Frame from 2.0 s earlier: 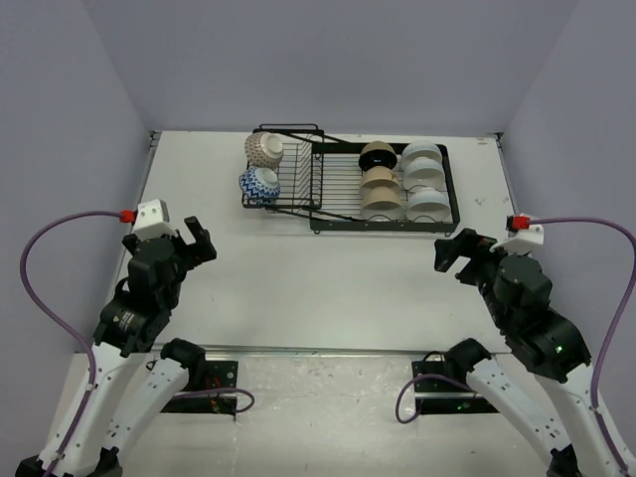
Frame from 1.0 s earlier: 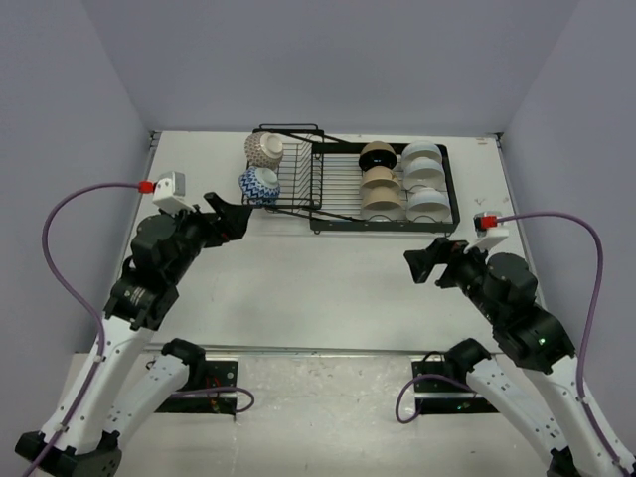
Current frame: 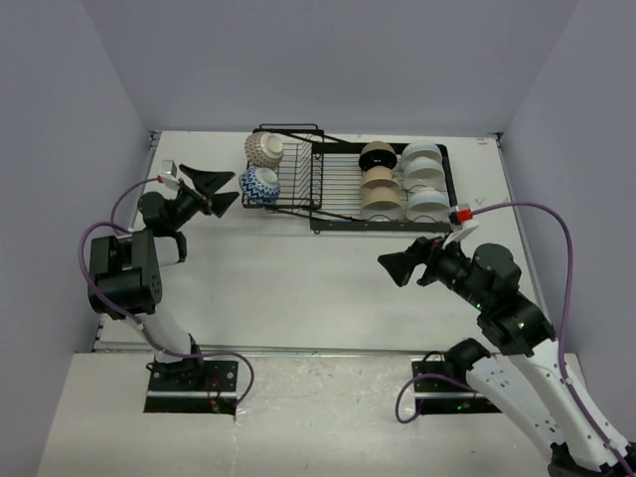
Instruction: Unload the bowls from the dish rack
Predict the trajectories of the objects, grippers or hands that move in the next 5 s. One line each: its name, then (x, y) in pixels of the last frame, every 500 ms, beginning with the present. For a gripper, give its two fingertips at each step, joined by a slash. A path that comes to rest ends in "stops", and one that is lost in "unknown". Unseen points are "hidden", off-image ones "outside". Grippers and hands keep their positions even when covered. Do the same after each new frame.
blue zigzag bowl with orange inside: (259, 185) (259, 185) (259, 185) (260, 184) (262, 182) (273, 183) (280, 184) stops
robot's left gripper: (237, 192)/(233, 174) (240, 196)/(233, 176) (240, 194)/(232, 174) (245, 192)/(235, 170) (247, 189)/(237, 167) (247, 176)/(241, 160) (244, 171)/(246, 158) (243, 158)/(265, 147) (258, 179)/(283, 169) (260, 177)/(286, 167) (261, 177)/(288, 168)

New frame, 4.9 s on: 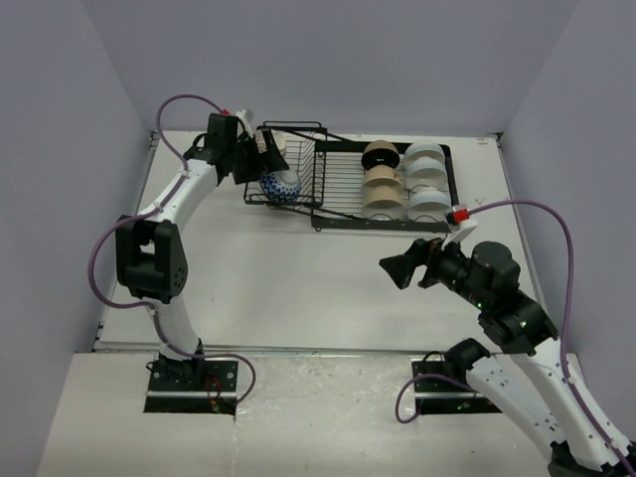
blue zigzag bowl with orange inside: (280, 185) (283, 185) (284, 183) (287, 177) (287, 173) (288, 173) (293, 174) (294, 172) (288, 165) (311, 194) (357, 264)
robot's left gripper: (261, 177)/(288, 168) (270, 179)/(297, 172) (279, 188)/(299, 181) (287, 186)/(300, 181) (295, 181)/(298, 179) (297, 173)/(297, 173) (299, 176)/(299, 176) (304, 167)/(304, 167) (308, 154)/(308, 154) (338, 228)/(338, 228) (367, 305)/(367, 305)
robot's right gripper: (381, 260)/(409, 251) (381, 260)/(409, 252) (382, 262)/(410, 253) (382, 262)/(410, 253) (382, 262)/(410, 253) (382, 262)/(410, 253) (382, 263)/(410, 253) (384, 264)/(412, 253) (384, 264)/(412, 253) (401, 253)/(434, 252) (455, 245)/(492, 255)

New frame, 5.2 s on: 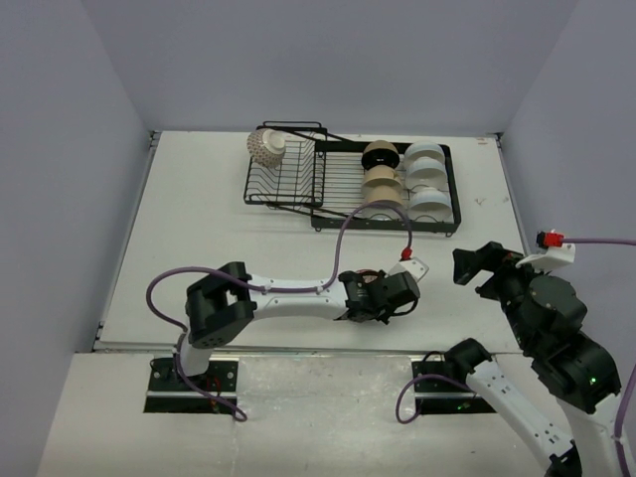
robot's left gripper: (384, 304)/(384, 305) (375, 289)/(403, 314) (280, 177)/(317, 173) (212, 136)/(224, 119) (232, 146)/(235, 129) (246, 141)/(248, 126) (251, 144)/(251, 130) (251, 142)/(250, 128) (255, 145)/(253, 133) (257, 147)/(256, 140) (259, 148)/(259, 145)
robot's right gripper: (457, 249)/(495, 259) (454, 249)/(492, 259) (446, 250)/(483, 258) (410, 260)/(442, 256) (401, 265)/(431, 255) (399, 266)/(428, 256) (395, 264)/(425, 253) stops

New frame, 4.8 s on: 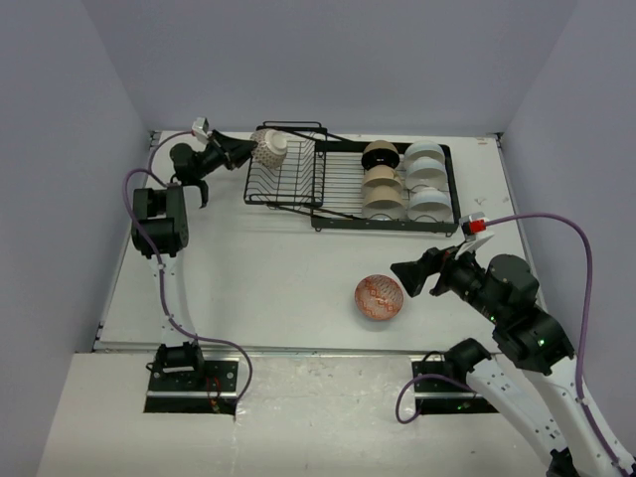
brown patterned bowl: (268, 147) (274, 145) (280, 144) (285, 143) (287, 143) (290, 141) (301, 147) (328, 204) (355, 261) (376, 291) (378, 288)
robot's left gripper: (258, 148)/(257, 144) (260, 147)/(259, 144) (266, 139)/(265, 135) (278, 136)/(278, 132) (278, 135)/(278, 133) (286, 132)/(286, 131) (298, 129)/(298, 128) (378, 159)/(379, 160) (376, 302)/(376, 303) (382, 319)/(382, 320) (386, 315)/(386, 316)
robot's right gripper: (393, 264)/(422, 254) (393, 264)/(422, 254) (393, 265)/(423, 254) (394, 265)/(423, 254) (394, 265)/(423, 254) (393, 266)/(423, 255) (395, 266)/(425, 255) (436, 221)/(472, 227) (420, 222)/(459, 223) (388, 275)/(399, 271) (392, 287)/(394, 287)

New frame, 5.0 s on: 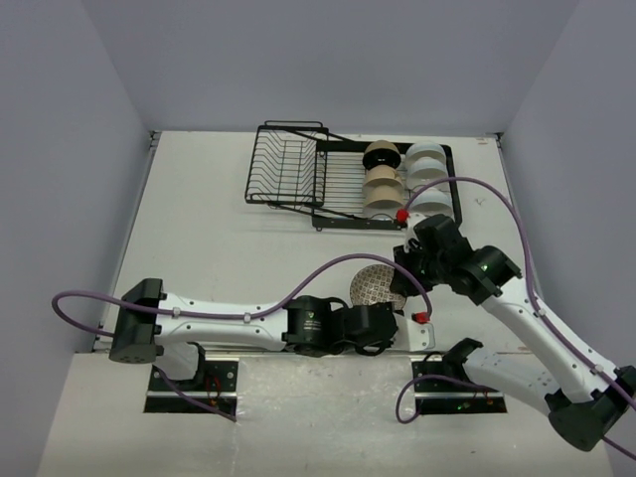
robot's left gripper: (385, 315)/(385, 316) (369, 276)/(383, 317) (276, 228)/(318, 248) (286, 232)/(325, 250) (292, 233)/(330, 251) (298, 237)/(335, 256) (303, 240)/(338, 259) (298, 229)/(335, 241) (357, 193)/(386, 219) (374, 188)/(387, 218) (373, 191)/(381, 206)
robot's right gripper: (391, 288)/(395, 287) (399, 278)/(400, 278) (394, 287)/(395, 288) (392, 291)/(394, 292) (388, 290)/(394, 291) (387, 291)/(398, 292) (392, 290)/(393, 290) (396, 276)/(399, 277) (427, 250)/(457, 256) (461, 263)/(494, 269) (449, 265)/(483, 269)

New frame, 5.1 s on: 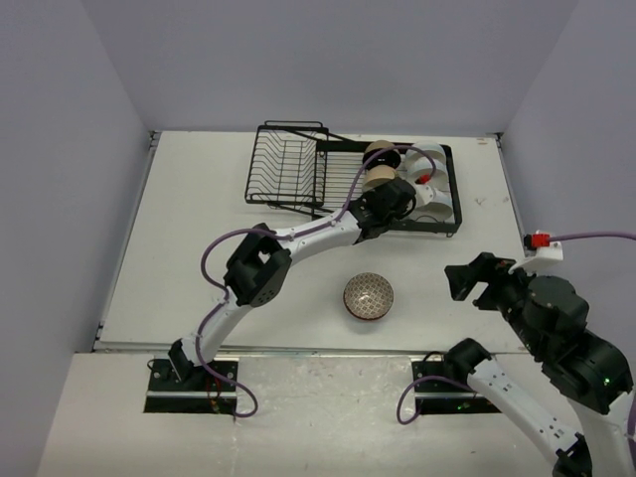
beige bowl with white inside: hidden (383, 202) (382, 201) (382, 200) (382, 199) (381, 201) (397, 191) (395, 215) (381, 245) (366, 255) (306, 270)
robot's left gripper: (375, 190)/(381, 202) (372, 194)/(373, 195) (371, 195)/(371, 196) (368, 197)/(368, 197) (364, 199)/(365, 199) (366, 197)/(367, 197) (378, 179)/(378, 179) (369, 203)/(370, 203) (361, 227)/(362, 228) (285, 209)/(325, 212) (220, 213)/(260, 208)
robot's right gripper: (448, 266)/(482, 269) (446, 266)/(481, 269) (446, 267)/(480, 269) (447, 267)/(481, 268) (446, 269)/(481, 269) (445, 268)/(482, 269) (443, 267)/(481, 268) (405, 241)/(434, 241) (400, 240)/(401, 240) (388, 255)/(390, 255) (314, 267)/(315, 267)

